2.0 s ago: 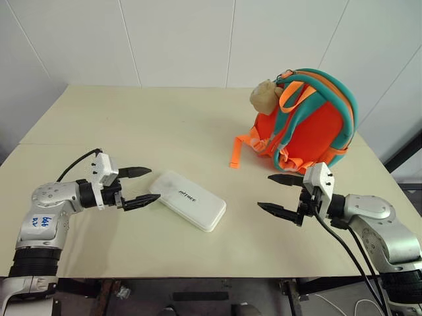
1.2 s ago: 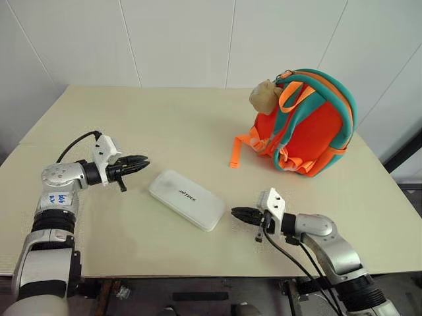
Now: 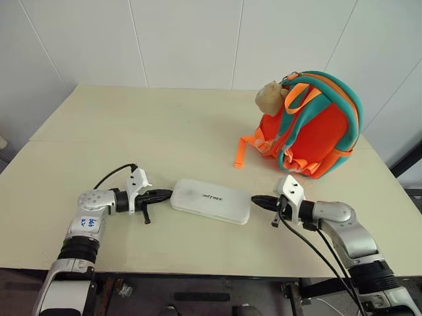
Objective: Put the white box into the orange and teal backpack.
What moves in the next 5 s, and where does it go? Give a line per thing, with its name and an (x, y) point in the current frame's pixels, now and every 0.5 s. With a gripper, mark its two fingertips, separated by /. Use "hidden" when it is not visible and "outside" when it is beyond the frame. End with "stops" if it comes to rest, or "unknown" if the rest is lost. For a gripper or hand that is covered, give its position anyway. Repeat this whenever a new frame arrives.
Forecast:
white box: (210, 201) (215, 200) (215, 200) (215, 200) (213, 200) (204, 197) (206, 199) (194, 184) (175, 195) (166, 188) (143, 184)
orange and teal backpack: (307, 123) (307, 123) (307, 123) (307, 123) (307, 123) (307, 123) (307, 123) (307, 123) (305, 121) (290, 123) (260, 146)
beige plush zipper charm: (266, 97) (266, 97) (266, 97) (266, 97) (266, 97) (266, 97) (266, 97) (266, 97) (264, 95) (246, 103) (212, 147)
left gripper: (173, 192)/(173, 194) (177, 194)/(177, 196) (167, 195)/(170, 200) (165, 194)/(173, 203) (180, 196)/(186, 193) (192, 198)/(198, 196) (193, 203)/(197, 201) (181, 192)/(184, 189) (167, 204)/(170, 201) (160, 198)/(162, 194) (141, 196)/(141, 192)
right gripper: (251, 197)/(251, 199) (255, 194)/(254, 196) (264, 188)/(261, 196) (261, 197)/(255, 218) (255, 198)/(249, 219) (243, 192)/(237, 216) (247, 199)/(239, 224) (280, 149)/(262, 168) (285, 126)/(264, 132) (266, 129)/(249, 130) (233, 172)/(229, 175)

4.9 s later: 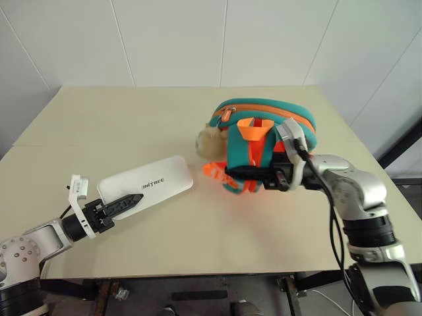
white box: (146, 187) (133, 170) (153, 156) (162, 141) (196, 141) (230, 146) hidden hidden hidden hidden hidden
orange and teal backpack: (262, 143) (251, 158) (255, 158) (257, 161) (255, 161) (254, 160) (251, 161) (251, 161) (251, 161) (253, 162) (252, 165)
beige plush zipper charm: (212, 143) (214, 162) (214, 159) (216, 163) (212, 165) (208, 164) (202, 166) (204, 164) (205, 163) (208, 162) (204, 165)
left gripper: (143, 199)/(144, 195) (133, 184)/(132, 180) (147, 166)/(150, 170) (153, 152)/(157, 157) (184, 146)/(186, 156) (218, 143)/(218, 153) (216, 136)/(215, 161) (191, 130)/(193, 156) (195, 144)/(195, 146) (223, 148)/(223, 151) (179, 143)/(182, 161)
right gripper: (229, 169)/(225, 172) (249, 185)/(246, 189) (240, 186)/(238, 189) (243, 192)/(241, 195) (241, 194)/(238, 197) (238, 193)/(235, 196) (235, 193)/(233, 196) (235, 192)/(232, 196) (235, 192)/(232, 196) (234, 193)/(231, 196) (233, 196)/(230, 199)

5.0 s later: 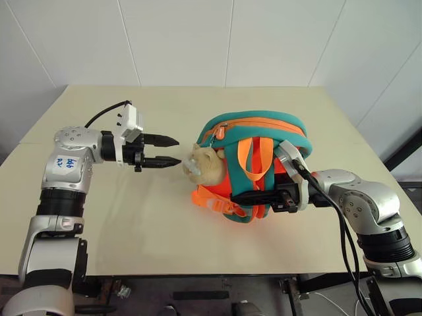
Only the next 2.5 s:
beige plush zipper charm: (204, 165) (204, 164) (209, 159) (176, 144) (179, 163) (179, 183)
left gripper: (179, 143)/(182, 161) (192, 152)/(196, 187) (202, 153)/(203, 169) (166, 140)/(167, 150) (173, 162)/(174, 169) (169, 178)/(175, 193)
right gripper: (233, 196)/(230, 199) (233, 195)/(230, 198) (232, 194)/(230, 197) (231, 195)/(228, 198) (232, 196)/(230, 199) (246, 189)/(233, 200)

